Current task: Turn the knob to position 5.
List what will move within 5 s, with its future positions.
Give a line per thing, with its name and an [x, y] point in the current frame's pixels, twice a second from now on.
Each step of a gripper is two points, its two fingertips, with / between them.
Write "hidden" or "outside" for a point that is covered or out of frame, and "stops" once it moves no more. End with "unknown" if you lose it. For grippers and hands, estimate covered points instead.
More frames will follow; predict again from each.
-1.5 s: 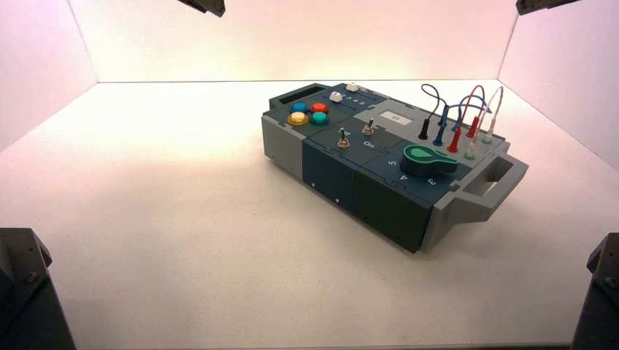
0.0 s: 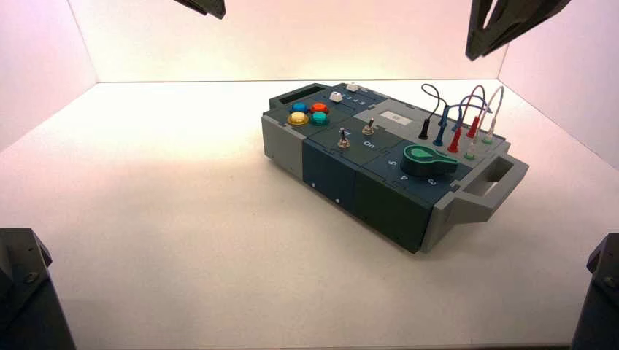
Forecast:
green and black rotary knob: [427, 161] [427, 161] [427, 161] [427, 161] [427, 161] [427, 161] [424, 162] [419, 164] [416, 164] stops
left gripper: [221, 19]/[224, 15] [221, 19]/[224, 15] [221, 18]/[224, 14] [220, 14]/[223, 11] [219, 14]/[223, 10] [219, 13]/[222, 10] [219, 13]/[222, 10] [218, 8]/[221, 5] [216, 6]/[220, 3] stops
right gripper: [467, 57]/[472, 60] [469, 110]/[474, 113] [462, 142]/[467, 145] [454, 152]/[458, 155] [453, 156]/[457, 159] [452, 160]/[457, 162] [446, 167]/[451, 170] [428, 181]/[433, 183] [410, 176]/[415, 177] [396, 170]/[401, 172] [387, 165]/[392, 167]

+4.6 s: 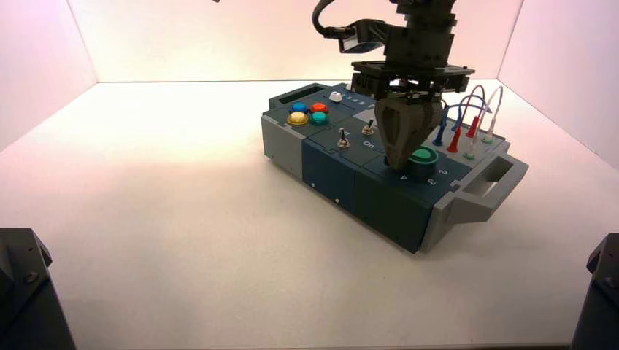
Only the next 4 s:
right gripper: [394, 169]/[399, 171] [385, 163]/[390, 165] [381, 161]/[386, 163] [377, 155]/[382, 157] [379, 139]/[384, 141] [383, 118]/[388, 120] [388, 97]/[393, 99] [396, 102]/[400, 103] [422, 7]/[440, 8]

